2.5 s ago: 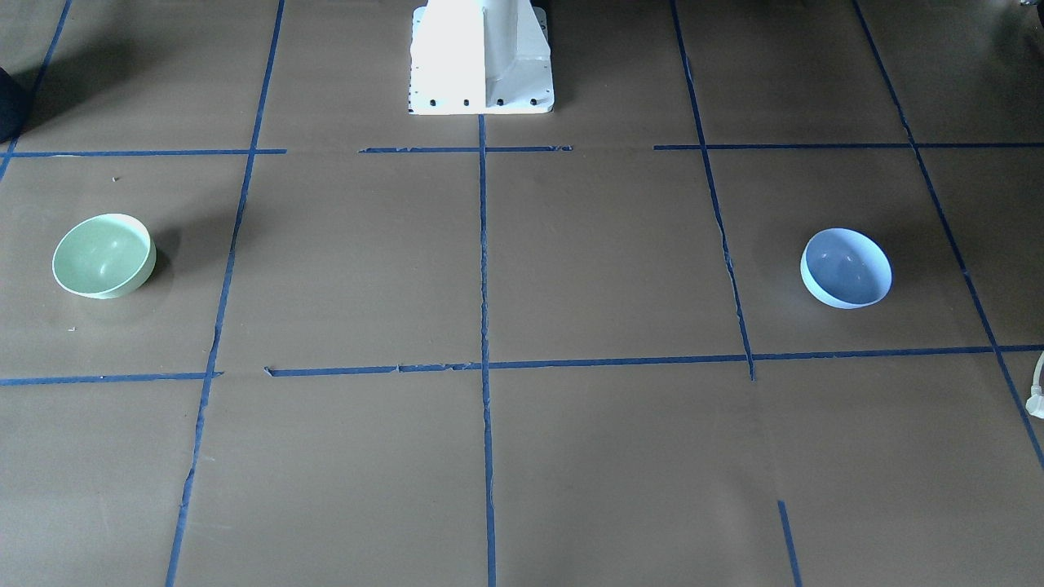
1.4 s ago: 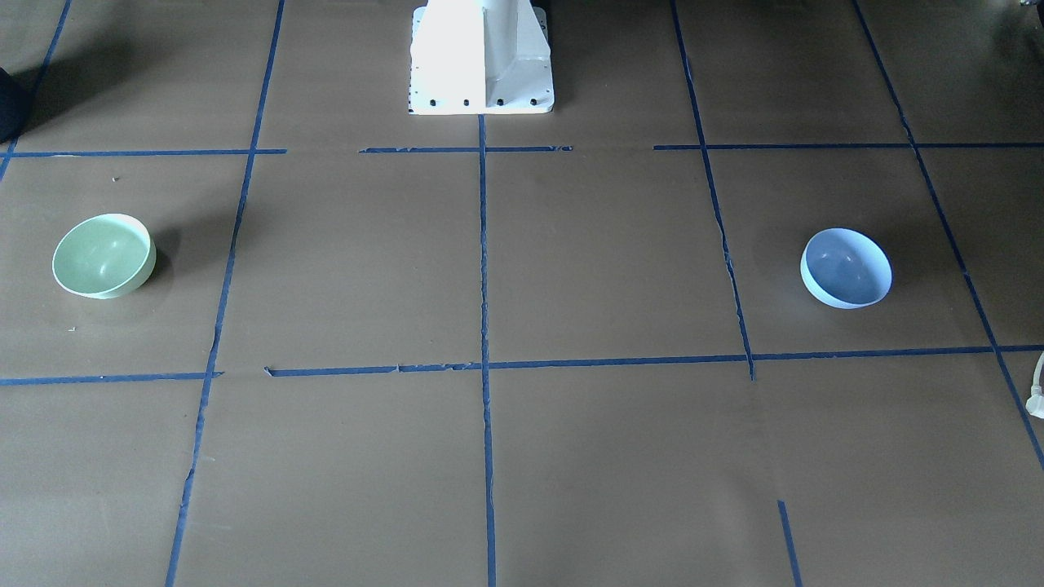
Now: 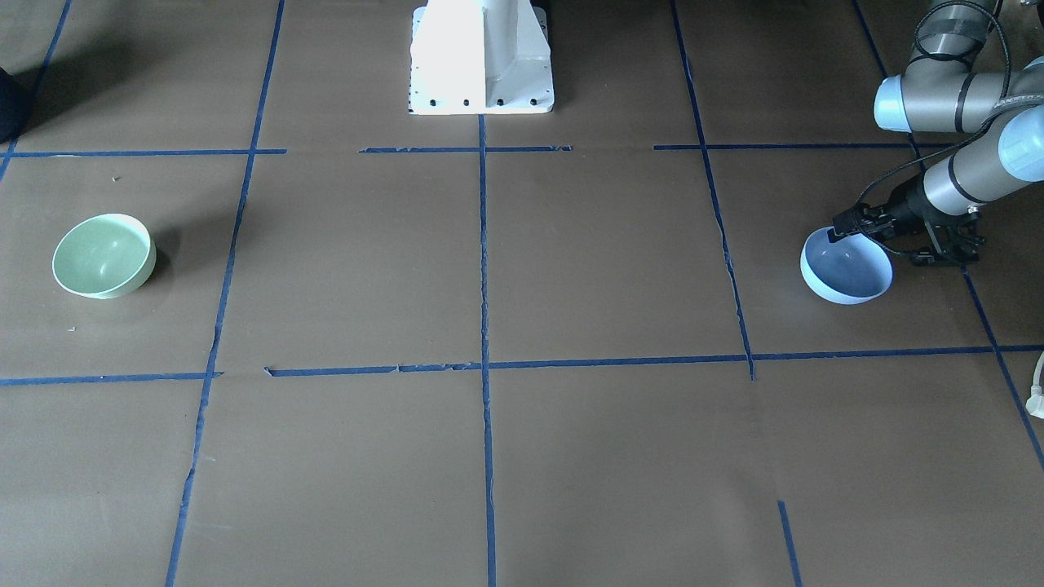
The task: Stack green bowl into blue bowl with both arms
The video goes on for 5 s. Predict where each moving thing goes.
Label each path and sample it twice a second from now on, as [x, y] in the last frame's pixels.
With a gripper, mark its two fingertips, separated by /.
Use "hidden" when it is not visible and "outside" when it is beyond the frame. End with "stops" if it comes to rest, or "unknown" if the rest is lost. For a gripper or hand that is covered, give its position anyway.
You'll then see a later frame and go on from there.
blue bowl: [845, 266] [829, 257] [745, 269] [646, 274] [524, 247] [474, 240] [479, 249] stops
green bowl: [104, 256] [104, 256] [104, 256] [104, 256] [104, 256] [104, 256] [104, 256] [104, 256] [104, 256] [110, 254] [154, 236]
robot's left gripper: [872, 239]/[826, 238] [846, 247]/[824, 246] [805, 267]/[800, 267] [656, 268]/[651, 268] [513, 230]/[508, 231] [501, 227]/[496, 228] [509, 227]/[492, 230] [541, 226]/[489, 231] [590, 216]/[537, 217] [596, 216]/[544, 218] [600, 214]/[547, 215]
robot's right gripper: outside outside outside outside outside outside outside outside [41, 246]/outside [102, 250]/[57, 256] [104, 252]/[93, 254]

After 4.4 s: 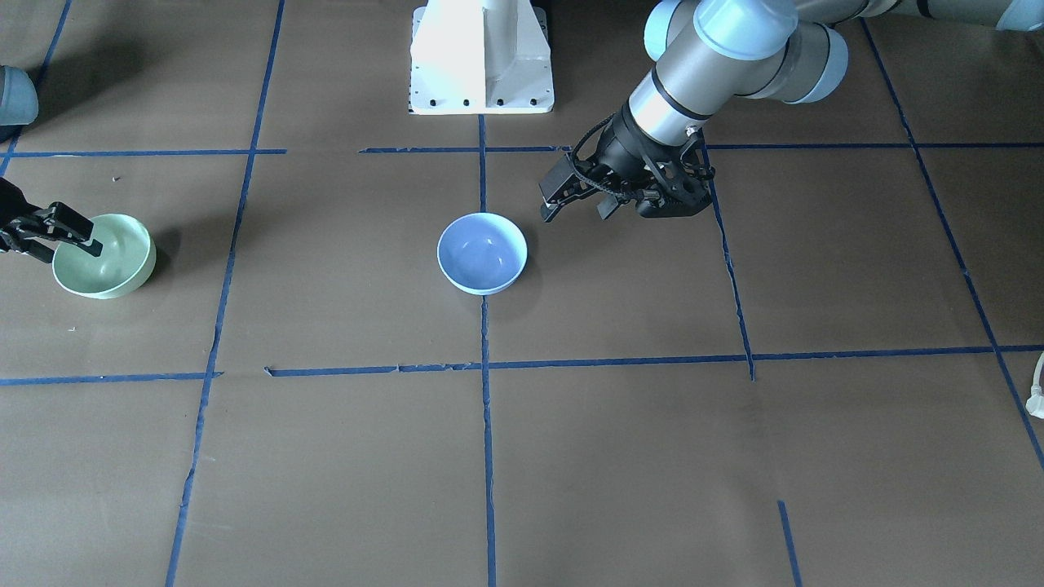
green bowl: [104, 256] [149, 238] [238, 222] [417, 210] [478, 221] [483, 243] stops
robot's left gripper: [596, 216]/[544, 218] [599, 215]/[546, 217] [617, 197]/[565, 194] [623, 198]/[571, 195] [623, 199]/[571, 197] [623, 200]/[571, 198] [629, 203]/[577, 202] [703, 224]/[651, 221] [872, 246]/[811, 235] outside/[984, 196] outside
robot's right gripper: [101, 250]/[54, 256] [101, 254]/[86, 256] [239, 227]/[237, 228] [429, 205]/[427, 205] [457, 225]/[454, 225] [456, 235]/[449, 234] [435, 229]/[392, 223] [199, 243]/[154, 237] outside outside outside

